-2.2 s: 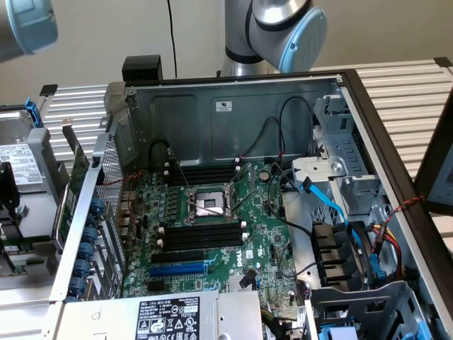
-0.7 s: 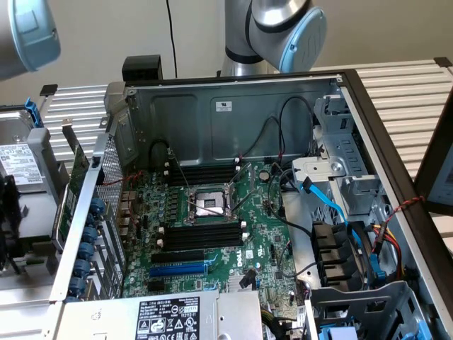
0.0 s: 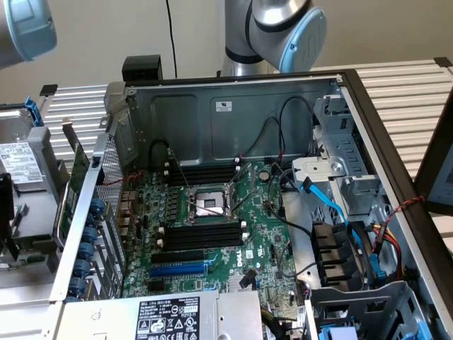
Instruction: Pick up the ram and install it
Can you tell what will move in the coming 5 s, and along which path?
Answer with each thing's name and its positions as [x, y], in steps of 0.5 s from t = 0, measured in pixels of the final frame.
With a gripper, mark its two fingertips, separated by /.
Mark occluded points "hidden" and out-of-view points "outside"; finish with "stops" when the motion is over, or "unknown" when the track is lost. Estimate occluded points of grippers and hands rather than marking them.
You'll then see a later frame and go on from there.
green RAM stick: [2, 261] [1, 252] [0, 240] [0, 227] [0, 213] [0, 200] [0, 186] [0, 171] [0, 155] [0, 139] [0, 124]
black robot gripper: [14, 259]/[16, 255] [7, 249]/[8, 245] outside outside outside outside outside outside outside outside outside

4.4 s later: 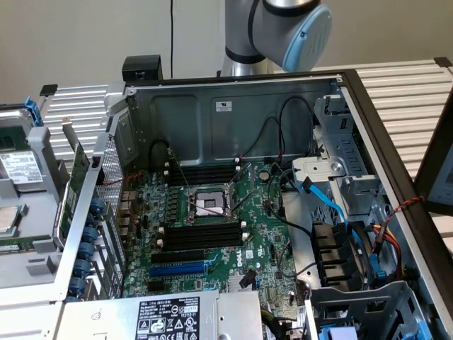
green RAM stick: [0, 142] [0, 127] [0, 112] [0, 100] [11, 93] [28, 90] [49, 89] [71, 88] [91, 86] [112, 85] [132, 84]
black robot gripper: outside outside outside [7, 93]/[8, 90] [23, 88]/[25, 84] [42, 85]/[44, 82] [64, 84]/[65, 81] [85, 82]/[86, 78] [106, 80]/[108, 76] [127, 79]/[128, 75] [148, 79]/[149, 75]

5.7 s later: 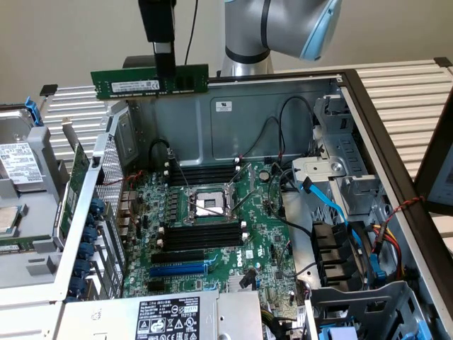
green RAM stick: [150, 81] [158, 76] [168, 71] [175, 71] [178, 74] [179, 80] [180, 85] [180, 89] [181, 93] [183, 98] [185, 104]
black robot gripper: [166, 77]/[166, 74] [173, 71]/[174, 68] [183, 67]/[183, 63] [190, 67]/[191, 64] [192, 71]/[193, 67] [193, 76]/[194, 73] [194, 81]/[195, 78] [194, 85]/[195, 81] [195, 90]/[195, 86] [196, 96]/[197, 92] [198, 102]/[199, 99]

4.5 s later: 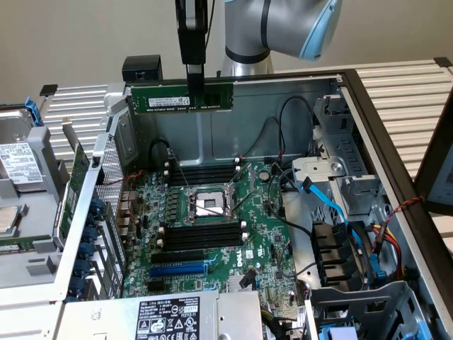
green RAM stick: [183, 98] [185, 104] [187, 111] [190, 118] [192, 125] [193, 133] [194, 141] [194, 145] [195, 146] [195, 150] [196, 155]
black robot gripper: [196, 96]/[197, 92] [198, 102]/[199, 99] [201, 109]/[201, 105] [203, 116]/[203, 112] [205, 123]/[205, 119] [205, 131]/[206, 127] [206, 139]/[206, 135] [206, 143]/[207, 139] [207, 145]/[207, 141] [207, 149]/[208, 145] [207, 153]/[208, 149]

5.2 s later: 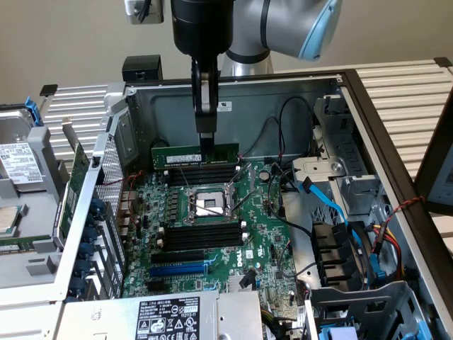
green RAM stick: [196, 157] [197, 158] [197, 160] [198, 162] [199, 163] [199, 165] [199, 168] [199, 170] [199, 173] [199, 175] [199, 178]
black robot gripper: [207, 154]/[208, 151] [208, 156]/[209, 153] [209, 158]/[209, 154] [209, 159]/[210, 156] [210, 161]/[211, 158] [210, 163]/[211, 160] [210, 166]/[211, 162] [210, 168]/[211, 164] [210, 171]/[211, 167] [210, 174]/[210, 170] [210, 177]/[210, 173]

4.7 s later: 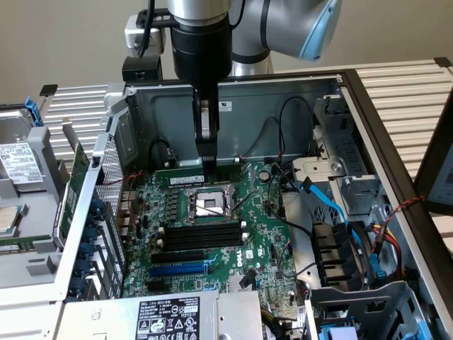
green RAM stick: [199, 176] [199, 179] [199, 182] [199, 186] [199, 191] [200, 195] [200, 198] [200, 201] [200, 204] [201, 206] [201, 208]
black robot gripper: [210, 175]/[210, 171] [210, 178]/[210, 174] [210, 181]/[210, 177] [210, 185]/[211, 181] [210, 189]/[211, 186] [210, 193]/[211, 190] [210, 196]/[211, 193] [211, 199]/[211, 196] [211, 202]/[212, 199] [211, 204]/[212, 201] [211, 206]/[212, 203]

